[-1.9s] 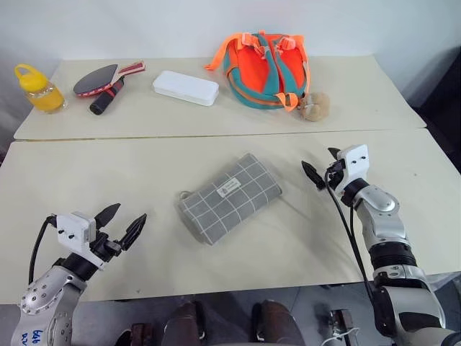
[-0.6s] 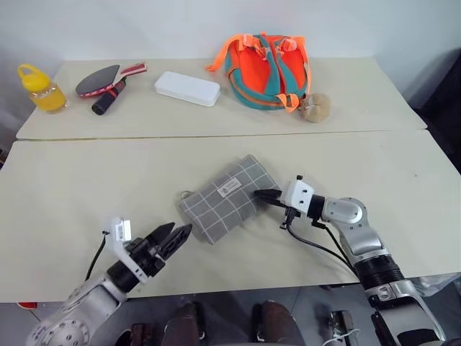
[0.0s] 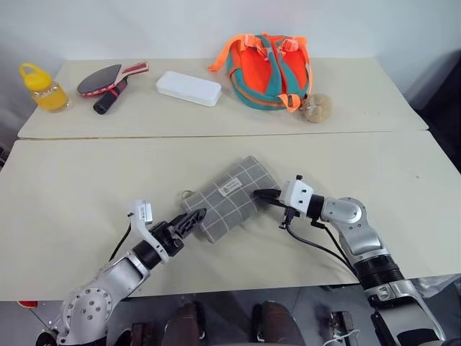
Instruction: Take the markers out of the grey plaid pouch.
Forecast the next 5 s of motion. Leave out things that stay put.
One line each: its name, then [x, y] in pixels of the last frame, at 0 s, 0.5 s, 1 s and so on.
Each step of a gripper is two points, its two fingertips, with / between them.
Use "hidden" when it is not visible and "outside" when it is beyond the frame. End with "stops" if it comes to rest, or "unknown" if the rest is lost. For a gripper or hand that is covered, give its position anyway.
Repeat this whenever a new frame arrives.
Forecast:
grey plaid pouch: [230, 199] [229, 195] [202, 145] [225, 168] [232, 180] [233, 179] [232, 178] [231, 177] [224, 178] stops
left gripper: [201, 212]/[206, 209] [196, 208]/[200, 206] [175, 160]/[179, 159] [199, 191]/[202, 195] [211, 204]/[212, 209] [212, 203]/[214, 208] [211, 202]/[213, 207] [212, 202]/[214, 207] [208, 202]/[209, 206] [202, 203]/[203, 207] [187, 197]/[189, 200]
right gripper: [256, 196]/[253, 192] [255, 193]/[252, 190] [268, 145]/[277, 133] [245, 170]/[257, 139] [241, 215]/[246, 183] [216, 225]/[218, 196] [216, 219]/[217, 205] [216, 208]/[217, 203] [226, 193]/[227, 188] [241, 177]/[242, 172] [271, 158]/[273, 154]

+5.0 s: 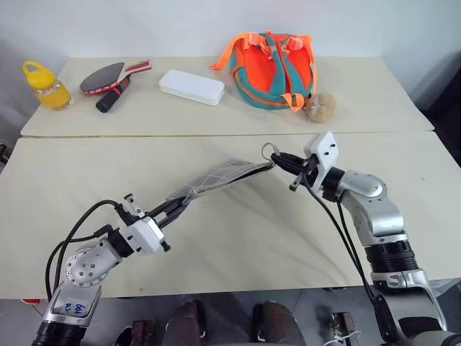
grey plaid pouch: [220, 180] [226, 175] [232, 180] [245, 186] [256, 185] [259, 182] [259, 184] [259, 182] [260, 177] [260, 173] [261, 172]
black marker with red cap: hidden hidden hidden hidden hidden [258, 190] hidden hidden hidden [296, 135] [292, 123]
left gripper: [187, 197]/[189, 200] [189, 196]/[193, 200] [199, 195]/[201, 200] [218, 195]/[218, 200] [223, 195]/[223, 200] [226, 197]/[226, 203] [231, 197]/[231, 203] [231, 197]/[232, 202] [227, 194]/[228, 199] [222, 192]/[225, 196] [218, 190]/[222, 194]
right gripper: [271, 158]/[273, 154] [286, 141]/[297, 126] [248, 172]/[254, 164] [231, 193]/[233, 187] [237, 197]/[243, 182] [238, 195]/[241, 190] [234, 198]/[236, 191] [240, 190]/[243, 182] [259, 167]/[262, 156] [278, 143]/[282, 131] [280, 124]/[285, 111]

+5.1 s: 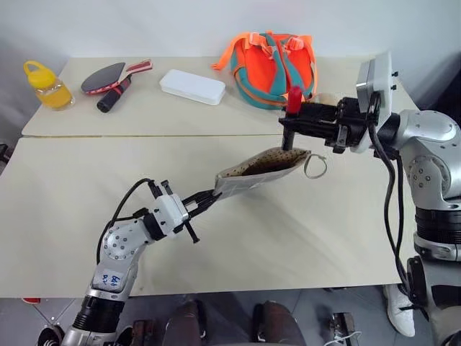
grey plaid pouch: [261, 172] [259, 174] [264, 175] [264, 174] [264, 174] [273, 182] [282, 190] [283, 194] [280, 194] [277, 194] [273, 193]
black marker with red cap: [291, 119] [336, 152] [316, 151] [310, 139] [307, 126] [307, 126] [307, 126] [307, 126] [307, 126] [305, 126] [298, 128]
left gripper: [218, 190]/[221, 193] [218, 193]/[220, 197] [220, 194]/[223, 198] [221, 193]/[224, 197] [222, 191]/[225, 195] [231, 197]/[235, 201] [241, 202]/[246, 206] [243, 205]/[248, 208] [242, 205]/[247, 209] [240, 206]/[245, 209] [237, 206]/[242, 209]
right gripper: [279, 120]/[283, 108] [324, 156]/[327, 149] [307, 160]/[310, 151] [289, 165]/[289, 153] [268, 167]/[269, 159] [269, 181]/[271, 173] [270, 194]/[272, 186] [265, 200]/[266, 191] [258, 202]/[259, 193] [252, 203]/[254, 193] [246, 200]/[249, 190]

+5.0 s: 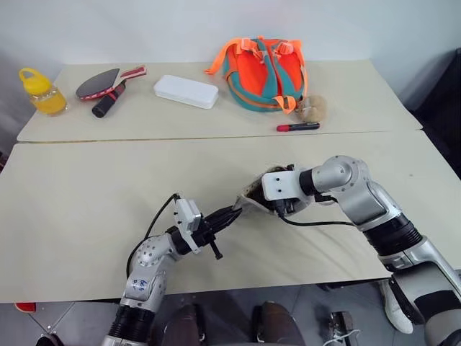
grey plaid pouch: [273, 193] [274, 194] [287, 193] [286, 201] [284, 206] [283, 211] [282, 210] [285, 211] [286, 209] [289, 202] [290, 199]
left gripper: [237, 206]/[242, 209] [241, 207]/[246, 211] [245, 205]/[251, 208] [245, 210]/[251, 214] [243, 213]/[248, 217] [245, 219]/[251, 223] [244, 219]/[250, 223] [244, 219]/[250, 223] [245, 217]/[251, 221] [247, 201]/[253, 205] [245, 193]/[251, 196]
right gripper: [246, 200]/[249, 190] [254, 203]/[256, 192] [277, 197]/[279, 186] [272, 202]/[274, 191] [264, 209]/[267, 196] [259, 213]/[262, 200] [257, 214]/[260, 202] [258, 215]/[260, 205] [262, 211]/[264, 202] [268, 203]/[270, 195] [262, 199]/[265, 190]

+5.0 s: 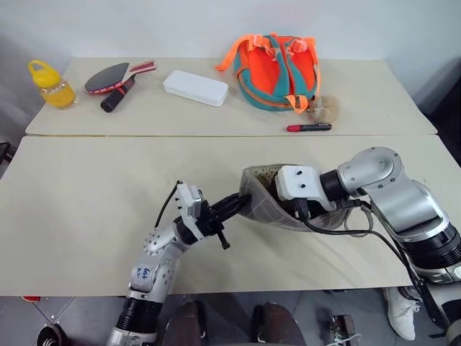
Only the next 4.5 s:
grey plaid pouch: [290, 199] [267, 175] [256, 172] [254, 173] [252, 171] [246, 165] [239, 161] [213, 162] [181, 162] [162, 162]
green highlighter: hidden [274, 183] [271, 171] [270, 177] [265, 156] [269, 170] [281, 206] [285, 196] [288, 179] [292, 171]
left gripper: [245, 193]/[251, 196] [241, 195]/[245, 200] [223, 186]/[227, 189] [215, 178]/[220, 181] [214, 183]/[218, 186] [207, 176]/[210, 180] [200, 170]/[202, 174] [177, 174]/[184, 183] [150, 183]/[164, 197] [131, 197]/[151, 213]
right gripper: [262, 199]/[265, 190] [249, 190]/[252, 177] [258, 175]/[261, 161] [258, 181]/[260, 163] [252, 157]/[258, 140] [256, 170]/[263, 154] [267, 207]/[272, 192] [273, 199]/[279, 182] [276, 184]/[286, 163] [281, 173]/[295, 150]

